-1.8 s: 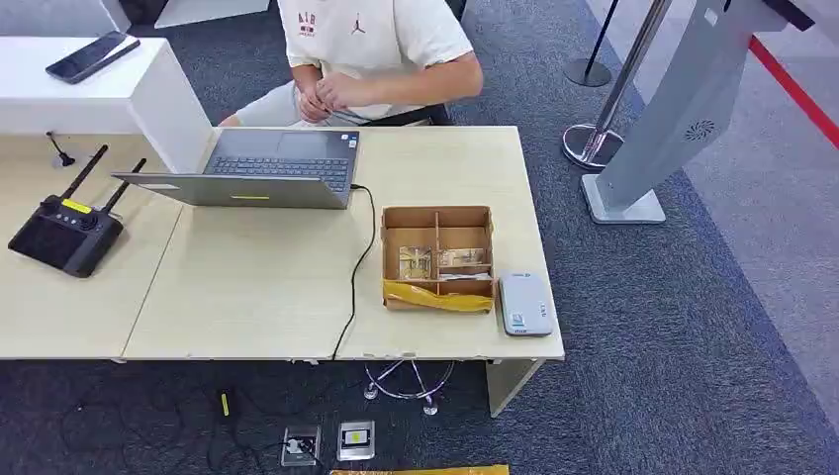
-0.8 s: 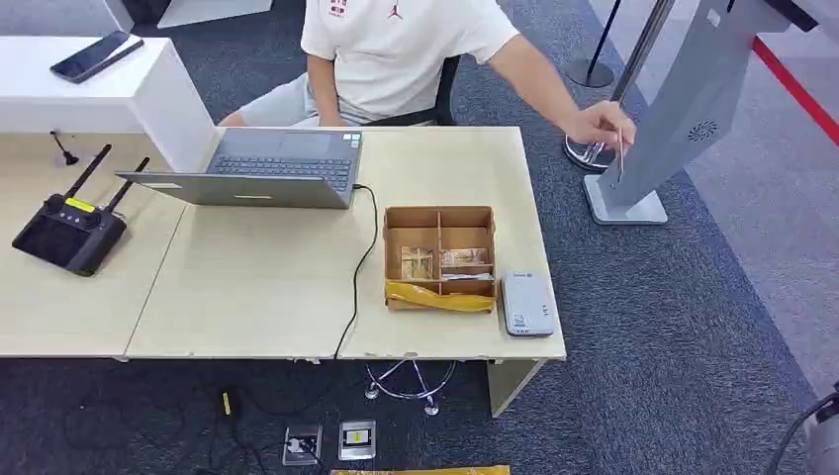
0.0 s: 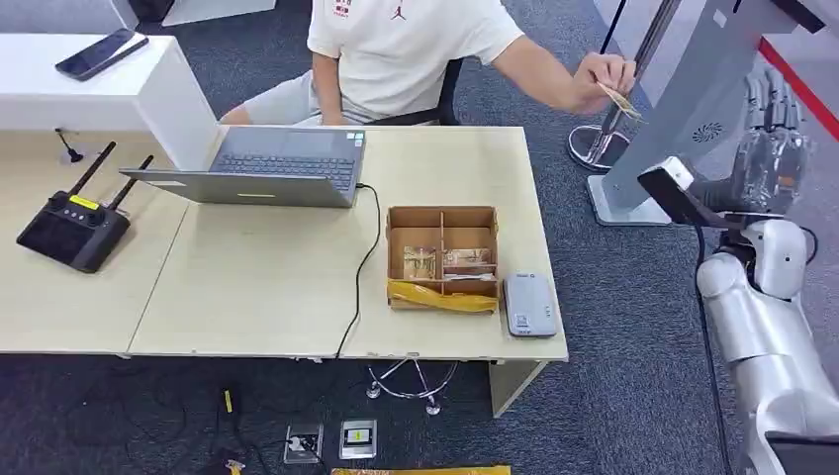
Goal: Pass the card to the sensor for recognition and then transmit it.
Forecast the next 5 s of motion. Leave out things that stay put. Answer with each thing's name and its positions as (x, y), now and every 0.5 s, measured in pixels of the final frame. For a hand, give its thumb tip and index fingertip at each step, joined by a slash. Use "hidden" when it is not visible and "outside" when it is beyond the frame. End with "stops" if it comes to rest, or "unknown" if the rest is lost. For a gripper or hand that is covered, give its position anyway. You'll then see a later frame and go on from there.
yellow picture card: (619, 101) (606, 108) (593, 115) (590, 131) (600, 173) (591, 228) (560, 271) (531, 290) (517, 298) (527, 299) (534, 303)
robot hand: (738, 139)/(750, 76) (684, 135)/(693, 90) (629, 130)/(636, 104) (598, 133)/(603, 119) (601, 168)/(605, 155) (589, 226)/(594, 214) (557, 265)/(563, 254) (527, 283)/(534, 273) (512, 292)/(520, 282) (524, 294)/(532, 283) (530, 298)/(539, 287)
human hand on the right: (602, 91)/(617, 87) (587, 100)/(603, 96) (572, 110)/(589, 106) (533, 142)/(547, 144) (481, 188)/(491, 200) (471, 200)/(482, 210) (471, 201)/(482, 211) (471, 201)/(482, 211) (471, 201)/(486, 213) (472, 202)/(495, 229) (472, 202)/(497, 230)

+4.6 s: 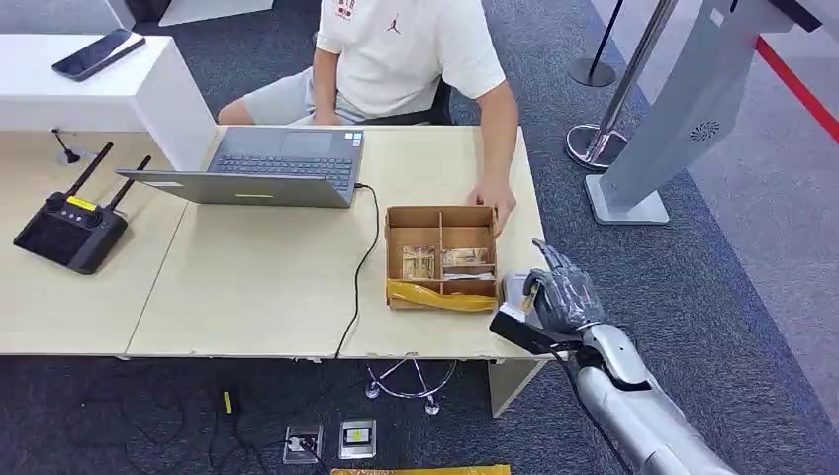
yellow picture card: (530, 299) (535, 304) (534, 303) (544, 231) (504, 208) (464, 185) (423, 163) (413, 174) (403, 185) stops
robot hand: (527, 294)/(535, 283) (531, 299)/(540, 287) (530, 298)/(539, 287) (539, 226)/(548, 215) (541, 195)/(544, 169) (543, 165)/(540, 122) (545, 135)/(536, 76) (583, 182)/(574, 134) (622, 228)/(611, 192) (605, 262)/(592, 228) (574, 263)/(560, 227)
human hand on the right: (472, 202)/(497, 232) (472, 202)/(497, 230) (472, 202)/(497, 228) (492, 205)/(501, 222) (468, 188)/(477, 203) (444, 172)/(453, 184) (419, 156)/(429, 165) (413, 166)/(420, 176) (406, 176)/(412, 187) stops

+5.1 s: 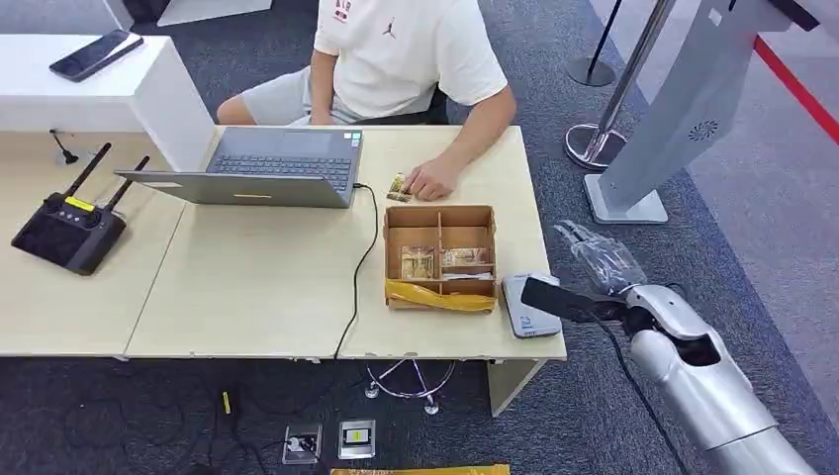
thin printed card: (465, 276) (465, 276) (465, 276) (465, 276) (465, 276) (465, 276) (464, 265) (465, 262) (480, 235) (512, 172) (537, 115)
robot hand: (568, 262)/(553, 226) (527, 276)/(513, 235) (495, 271)/(484, 227) (486, 269)/(473, 223) (483, 267)/(470, 221) (474, 266)/(461, 220) (466, 267)/(460, 246) (465, 269)/(461, 253) (484, 240)/(477, 229) (517, 176)/(509, 167) (543, 121)/(532, 110)
human hand on the right: (406, 181)/(410, 192) (406, 181)/(410, 192) (406, 181)/(410, 192) (406, 181)/(410, 192) (406, 181)/(410, 192) (406, 181)/(410, 192) (406, 181)/(410, 192) (406, 181)/(410, 192) (405, 181)/(409, 192) (427, 161)/(427, 176) (473, 113)/(456, 144)

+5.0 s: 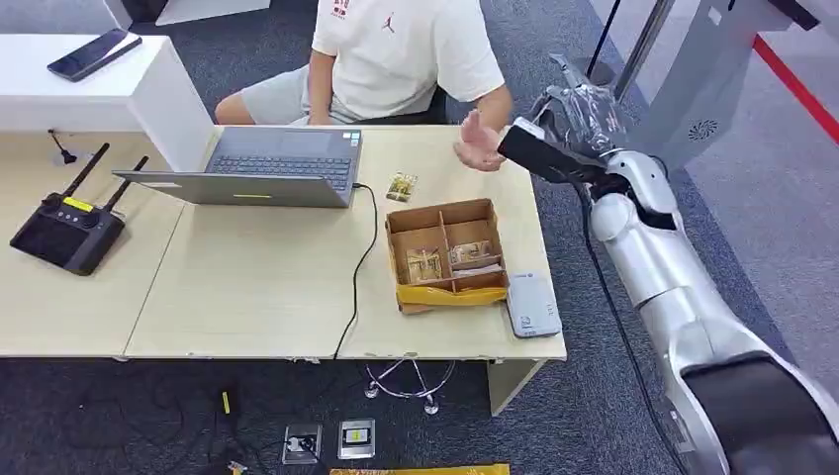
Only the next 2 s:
thin printed card: (537, 115) hidden hidden hidden (435, 198)
robot hand: (543, 121)/(532, 110) (519, 146)/(511, 135) (536, 134)/(526, 70) outside outside
human hand on the right: (473, 113)/(456, 144) (501, 143)/(497, 171) (475, 157)/(471, 173) (460, 174)/(462, 189) (448, 188)/(455, 201)

